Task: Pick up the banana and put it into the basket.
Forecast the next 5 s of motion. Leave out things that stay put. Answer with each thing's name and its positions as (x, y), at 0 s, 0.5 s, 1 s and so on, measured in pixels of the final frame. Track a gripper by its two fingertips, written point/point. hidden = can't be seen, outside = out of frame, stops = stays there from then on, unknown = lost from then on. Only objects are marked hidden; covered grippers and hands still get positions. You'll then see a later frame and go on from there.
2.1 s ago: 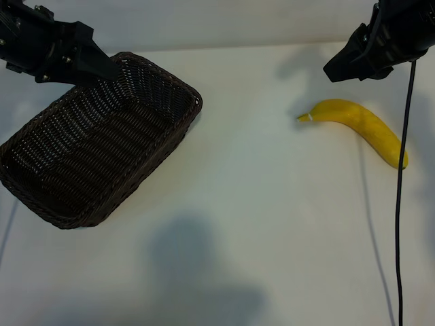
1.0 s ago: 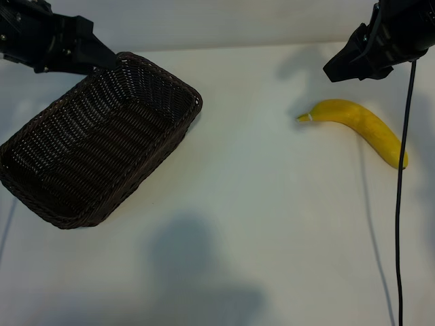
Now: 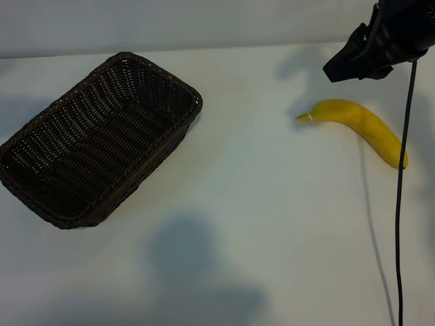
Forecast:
dark brown wicker basket: (100, 140) (100, 140) (100, 140) (100, 140) (101, 140) (102, 140) (103, 140) (103, 140) (105, 139) (112, 141) (110, 107)
robot's left gripper: outside outside outside/(8, 147) (5, 185)/(29, 164) (8, 188)/(32, 168) (5, 182)/(30, 163) outside/(16, 181) outside/(9, 172) (16, 194)/(40, 176) (30, 185)/(39, 179) (8, 136)/(18, 130)
robot's right gripper: (330, 73)/(349, 56) (330, 73)/(349, 55) (330, 73)/(349, 56) (330, 70)/(349, 52) (329, 67)/(349, 50) (329, 66)/(349, 49) (327, 64)/(347, 48) (326, 63)/(347, 47) (326, 61)/(347, 45) stops

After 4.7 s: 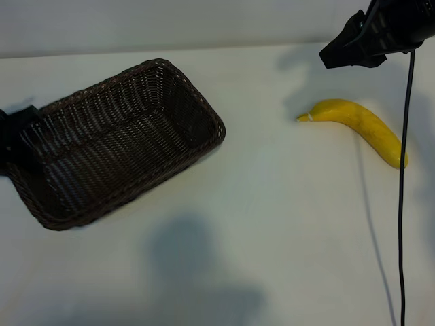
dark brown wicker basket: (114, 143) (108, 88) (106, 71) (151, 57) (196, 70) (214, 105) (216, 127) (220, 137) stops
robot's left gripper: (23, 176)/(33, 170) (3, 116)/(13, 110) (4, 94)/(14, 89) (49, 81)/(58, 77) (111, 69)/(120, 66) (138, 96)/(147, 94) (132, 121)/(141, 119) (139, 129)/(148, 128) (123, 108)/(150, 104) (73, 75)/(103, 72) (75, 106)/(98, 100)

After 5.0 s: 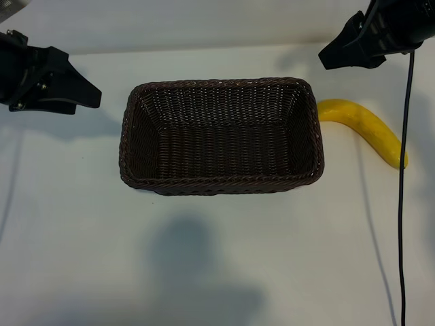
yellow banana: (360, 126) (360, 126) (360, 126) (360, 126) (360, 126) (360, 126) (361, 126) (362, 107) (365, 70) (368, 34) (322, 47)
robot's left gripper: (75, 107)/(98, 100) (75, 101)/(98, 94) (74, 97)/(97, 90) (74, 96)/(97, 89) (73, 94)/(97, 88) (73, 93)/(96, 87) (71, 88)/(95, 83) (70, 85)/(95, 79) stops
robot's right gripper: (325, 60)/(347, 44) (323, 50)/(345, 35) (387, 62)/(414, 43) (373, 105)/(396, 90) (375, 113)/(396, 102) (367, 127)/(387, 118) (363, 135)/(382, 126) (364, 127)/(380, 119) (371, 85)/(388, 76) (370, 52)/(389, 43) (327, 65)/(344, 54)

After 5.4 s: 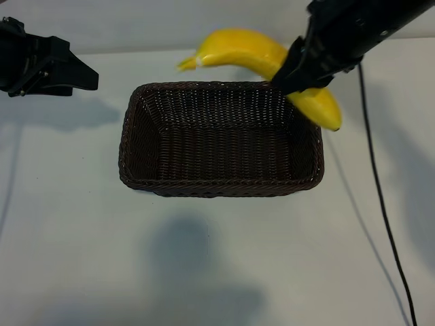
yellow banana: (268, 70) (249, 99) (247, 115) (245, 132) (238, 143) (225, 149) stops
robot's right gripper: (276, 89)/(290, 73) (259, 115)/(272, 98) (257, 126)/(269, 110) (256, 123)/(269, 107) (254, 124)/(271, 105) (251, 115)/(269, 95) (308, 50)/(329, 26) (347, 32)/(366, 14) (346, 83)/(359, 62) (343, 89)/(356, 69) (342, 87)/(355, 67)

